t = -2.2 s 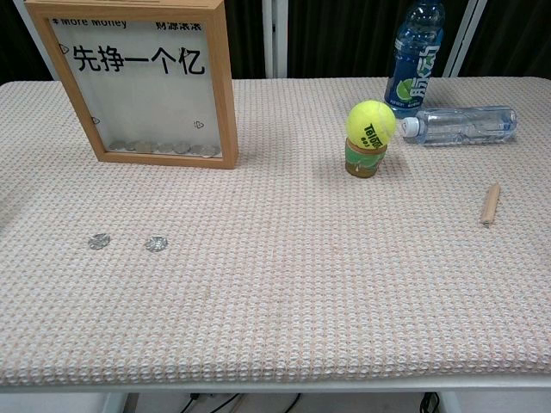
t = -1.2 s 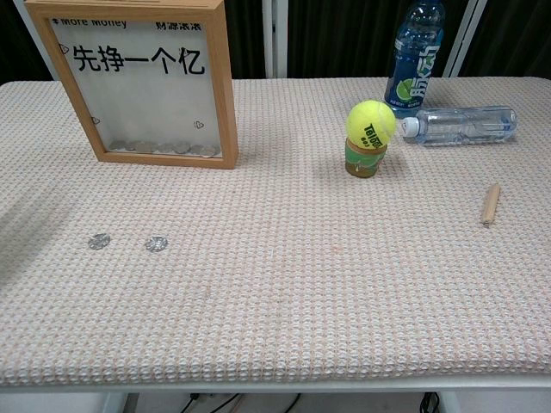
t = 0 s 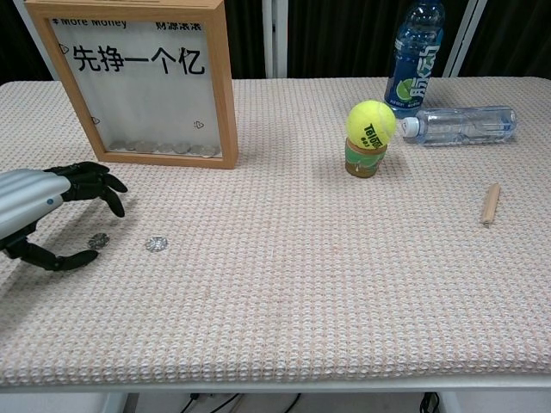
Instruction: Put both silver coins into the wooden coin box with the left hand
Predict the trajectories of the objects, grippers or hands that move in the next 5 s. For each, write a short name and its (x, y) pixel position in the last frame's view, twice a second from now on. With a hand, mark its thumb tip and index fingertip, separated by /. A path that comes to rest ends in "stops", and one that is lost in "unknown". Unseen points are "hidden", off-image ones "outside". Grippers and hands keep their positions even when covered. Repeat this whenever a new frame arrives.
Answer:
silver coin: (99, 241) (99, 241) (99, 241) (99, 241) (100, 239) (102, 236) (104, 233) (107, 225) (106, 223) (44, 151) hidden
left robot hand: (96, 253)/(121, 215) (88, 255)/(108, 227) (90, 255)/(105, 232) (90, 254)/(102, 236) (91, 251)/(104, 236) (96, 247)/(109, 233) (102, 238)/(108, 227) (104, 226)/(102, 220) (105, 224)/(102, 219) (38, 152)/(35, 145) outside

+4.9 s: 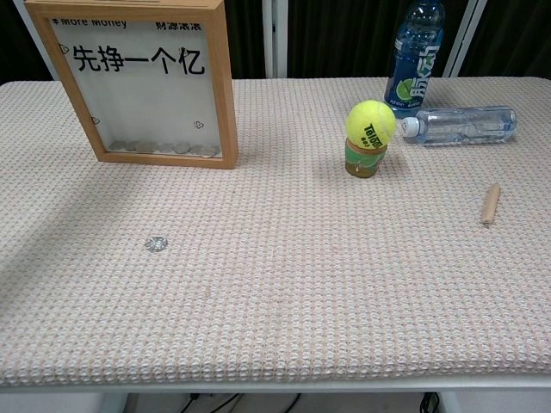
silver coin: hidden hidden hidden hidden (149, 116) (158, 148) stops
left robot hand: outside outside outside outside outside outside outside (50, 212)/(81, 184) (122, 245)/(146, 220) (135, 255)/(158, 230) (141, 259)/(163, 233)

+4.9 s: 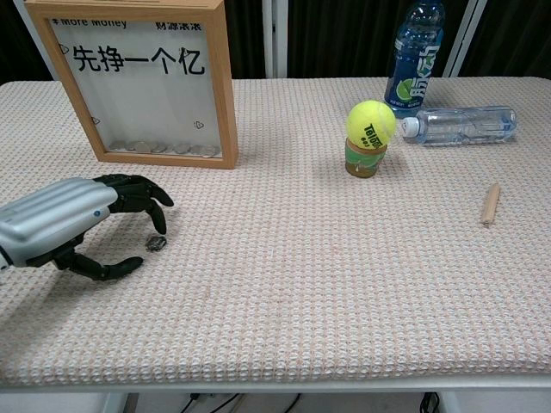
silver coin: (156, 244) (156, 244) (155, 245) (156, 246) (158, 245) (161, 241) (159, 242) (157, 244) (157, 244) (155, 240) (138, 217)
left robot hand: (141, 260)/(163, 232) (142, 256)/(163, 236) (140, 257)/(158, 241) (143, 254)/(161, 244) (147, 249)/(164, 245) (153, 246)/(166, 243) (154, 247)/(165, 239) (153, 250)/(165, 233) (154, 249)/(158, 237) (153, 241)/(157, 237) (138, 220)/(141, 215)

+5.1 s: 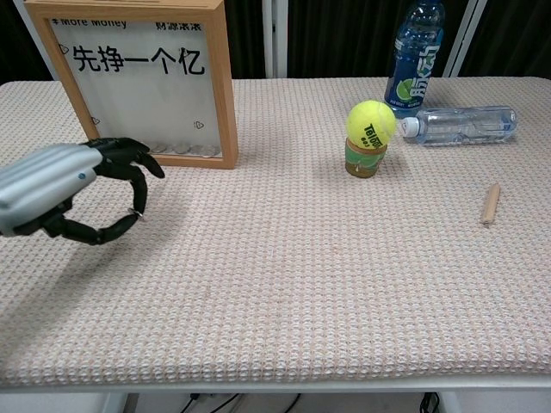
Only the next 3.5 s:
silver coin: (136, 213) hidden hidden hidden hidden hidden hidden (185, 149)
robot's left hand: (150, 191) outside outside outside outside outside outside outside

